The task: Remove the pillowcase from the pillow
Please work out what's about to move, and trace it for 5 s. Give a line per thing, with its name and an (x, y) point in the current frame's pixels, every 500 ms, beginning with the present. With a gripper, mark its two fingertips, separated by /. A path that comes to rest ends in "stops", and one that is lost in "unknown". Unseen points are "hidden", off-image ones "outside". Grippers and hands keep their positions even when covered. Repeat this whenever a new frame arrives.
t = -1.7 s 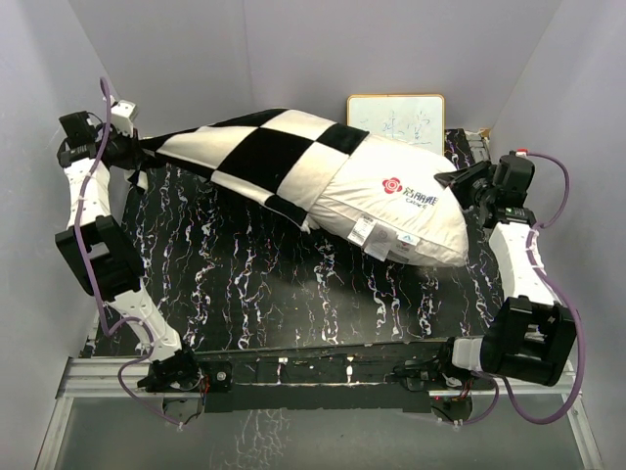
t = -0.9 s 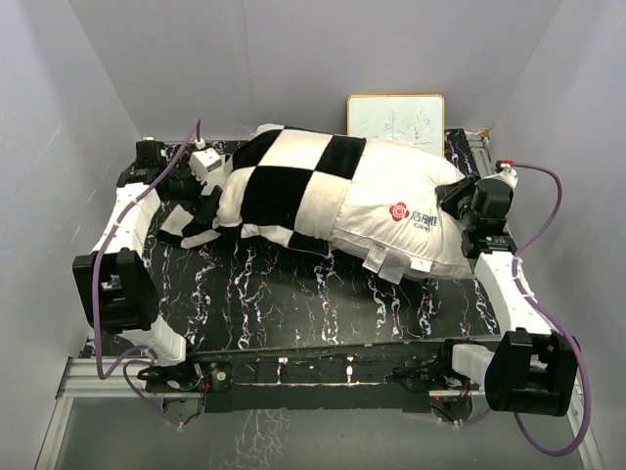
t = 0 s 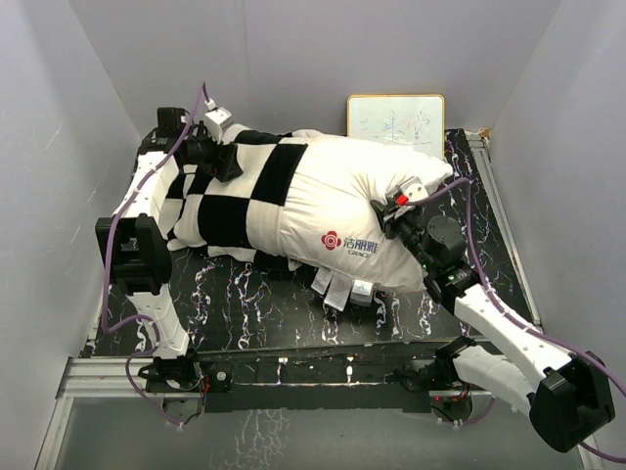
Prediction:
white pillow: (318, 209) (319, 209) (322, 209) (323, 209) (319, 205) (313, 202) (305, 199) (304, 200) (309, 209) (312, 215) (311, 217)
black and white checkered pillowcase: (235, 198) (235, 208) (237, 214) (238, 216) (229, 219) (222, 219) (221, 218) (221, 218) (220, 225) (217, 229) (217, 232)
robot's left gripper: (225, 159)/(243, 173) (238, 190)/(239, 191) (235, 205)/(236, 206) (235, 206)/(236, 207) (222, 191)/(239, 214) (129, 139)/(156, 163) (154, 187)/(171, 214) (242, 152)/(258, 178) (271, 194)/(278, 206) (281, 219)/(282, 221) (281, 221)/(281, 224)
robot's right gripper: (371, 199)/(374, 197) (369, 200)/(405, 194) (398, 126)/(429, 140) (365, 142)/(391, 158) (348, 134)/(350, 135) (360, 89)/(362, 87) (389, 56)/(402, 39) (363, 128)/(390, 132) (365, 142)/(394, 149) (350, 147)/(382, 155) (348, 145)/(379, 155)

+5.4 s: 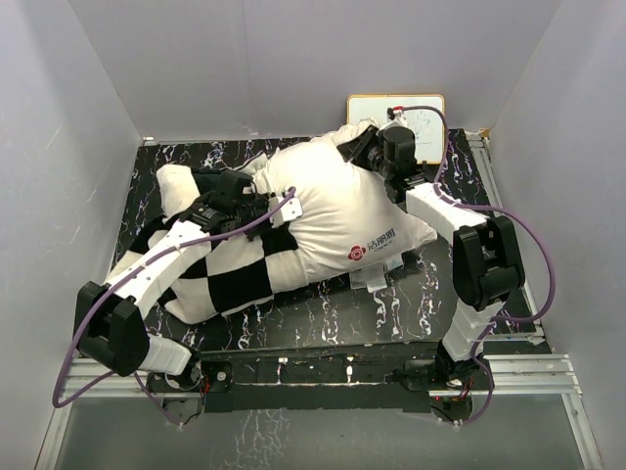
white pillow: (303, 217) (300, 219) (287, 227) (286, 224) (290, 224) (310, 226) (323, 231) (322, 233) (318, 233) (318, 235) (323, 232)
black and white checkered pillowcase: (212, 243) (212, 242) (200, 251) (200, 250) (205, 249) (224, 248) (242, 258) (244, 259) (243, 255) (242, 253) (243, 245)
robot's left gripper: (276, 227)/(276, 229) (223, 198)/(239, 227) (173, 236)/(190, 259) (182, 241)/(196, 261) (191, 247)/(193, 249) (218, 241)/(219, 242) (241, 252)/(242, 253) (219, 224)/(233, 248) (167, 243)/(183, 261) (185, 266)/(186, 266) (151, 228)/(152, 229)
robot's right gripper: (336, 148)/(338, 149) (337, 141)/(340, 140) (377, 155)/(379, 154) (388, 163)/(390, 162) (397, 166)/(399, 166) (350, 172)/(380, 166) (314, 168)/(347, 158) (339, 178)/(348, 176) (348, 179)/(350, 179) (354, 184)/(356, 183) (369, 189)/(372, 190)

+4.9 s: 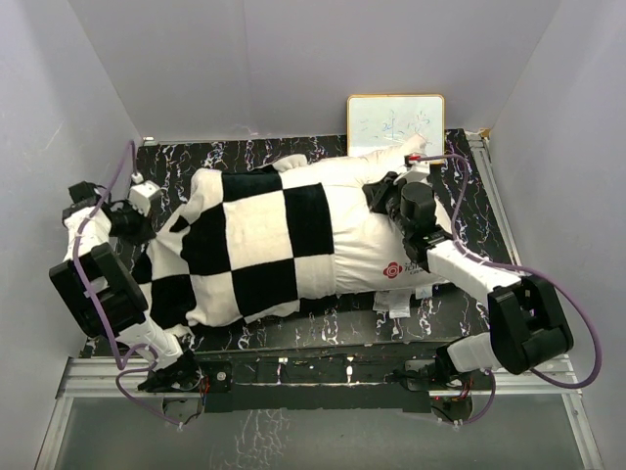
white pillow: (322, 232) (328, 229) (333, 227) (335, 224) (335, 221) (331, 219) (318, 219) (300, 222) (300, 210) (310, 196) (319, 185)
black and white checkered pillowcase: (242, 246) (251, 238) (258, 233) (258, 223) (259, 211) (257, 194) (246, 181) (227, 169) (223, 170) (231, 172) (233, 169)
robot's left gripper: (157, 235)/(157, 235) (171, 241)/(186, 262) (207, 282)/(215, 310) (202, 274)/(203, 275) (173, 251)/(174, 252) (179, 206)/(180, 207) (162, 152)/(163, 152) (154, 147)/(155, 147) (156, 143)/(157, 144) stops
robot's right gripper: (367, 189)/(369, 189) (382, 192)/(384, 192) (382, 190)/(384, 191) (384, 190)/(386, 191) (395, 189)/(397, 190) (396, 199)/(428, 208) (358, 226)/(392, 216) (330, 264)/(358, 233) (286, 295)/(297, 261) (315, 254)/(323, 226) (332, 229)/(344, 200)

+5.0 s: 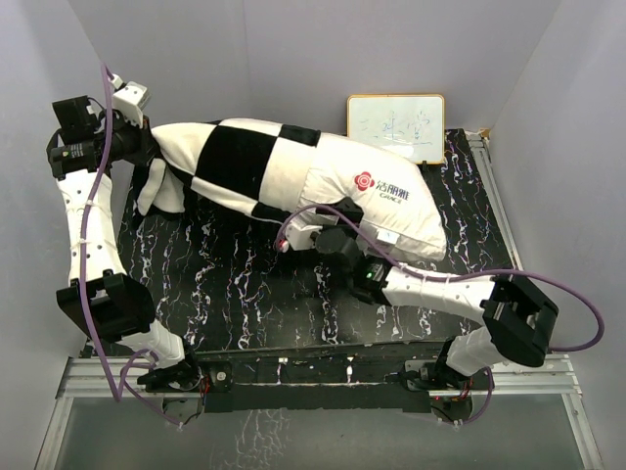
white pillow: (320, 184) (319, 173) (331, 166) (346, 171) (358, 175) (357, 186) (356, 197) (358, 213) (361, 224) (362, 230) (348, 246)
black and white checkered pillowcase: (233, 168) (237, 165) (243, 164) (236, 167) (224, 168) (231, 180) (237, 192) (233, 202) (236, 199) (236, 199) (233, 223)
small whiteboard with orange frame: (396, 129) (396, 128) (395, 122) (399, 122) (412, 122) (416, 122) stops
robot's left gripper: (160, 144)/(162, 144) (164, 149)/(166, 149) (159, 157)/(161, 158) (146, 160)/(147, 160) (128, 138)/(130, 139) (156, 145)/(181, 169) (239, 165)/(256, 188) (279, 222)/(279, 224) (272, 260)/(272, 262) (270, 257)/(269, 285) (255, 158)/(263, 195)
robot's right gripper: (333, 228)/(345, 198) (341, 204)/(343, 201) (366, 185)/(369, 183) (387, 193)/(390, 193) (408, 198)/(410, 199) (421, 209)/(424, 210) (372, 235)/(383, 233) (337, 163)/(367, 155) (362, 138)/(396, 137) (356, 170)/(380, 161) (343, 204)/(357, 189)

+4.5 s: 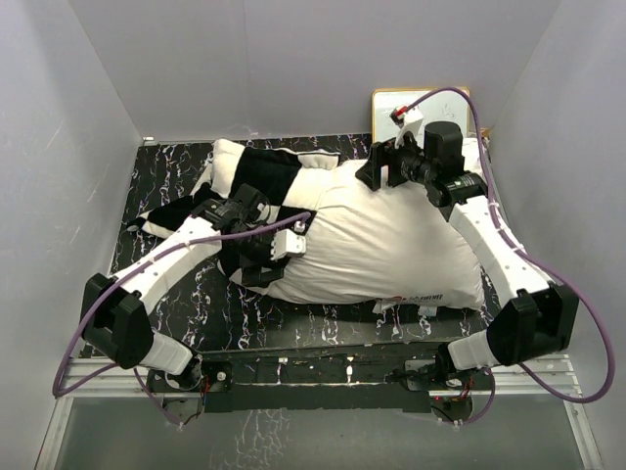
white pillow: (362, 230) (347, 247) (333, 263) (331, 260) (330, 257) (326, 254) (322, 250) (301, 241) (302, 240) (313, 233) (326, 208)
black and white checkered pillowcase: (236, 199) (233, 224) (230, 248) (227, 247) (225, 245) (222, 240) (217, 233) (203, 218) (211, 208) (224, 197) (235, 177)
robot's left gripper: (270, 257)/(269, 287) (251, 152)/(260, 188) (198, 172)/(202, 202) (148, 204)/(156, 236) (161, 178)/(174, 214) (176, 174)/(187, 207) (183, 179)/(184, 181) (156, 163)/(157, 164) (184, 137)/(186, 139) (188, 137)/(190, 139) (182, 126)/(184, 128)
robot's right gripper: (355, 173)/(377, 163) (340, 208)/(353, 192) (324, 229)/(331, 215) (332, 212)/(339, 202) (334, 207)/(339, 199) (329, 212)/(330, 209) (343, 207)/(345, 205) (349, 217)/(351, 216) (315, 180)/(341, 139) (316, 224)/(325, 193) (335, 180)/(338, 176)

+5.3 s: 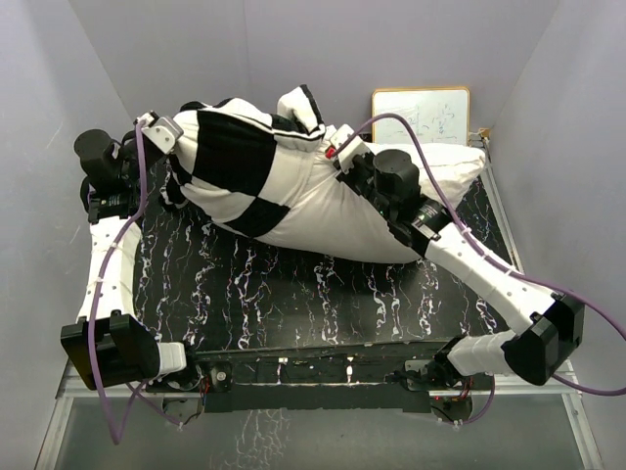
white pillow: (335, 191) (347, 193) (359, 195) (383, 193) (399, 190) (395, 202) (390, 209) (387, 207) (395, 200) (403, 195) (402, 194)
black and white checkered pillowcase: (242, 164) (234, 168) (227, 172) (200, 172) (162, 173) (157, 170) (184, 180) (218, 205) (221, 206) stops
robot's left gripper: (180, 117)/(183, 119) (187, 161)/(188, 163) (145, 142)/(146, 143) (103, 138)/(105, 138) (75, 103)/(77, 103) (98, 74)/(100, 74) (185, 127)/(213, 135) (186, 127)/(217, 144) (200, 190)/(227, 201) (194, 204)/(223, 211) (189, 241)/(218, 239)
robot's right gripper: (347, 158)/(350, 155) (371, 183)/(375, 181) (381, 179)/(385, 177) (399, 180)/(403, 179) (428, 167)/(432, 167) (406, 164)/(409, 164) (393, 173)/(396, 173) (395, 157)/(431, 157) (388, 165)/(426, 159) (377, 187)/(410, 183) (421, 202)/(457, 211)

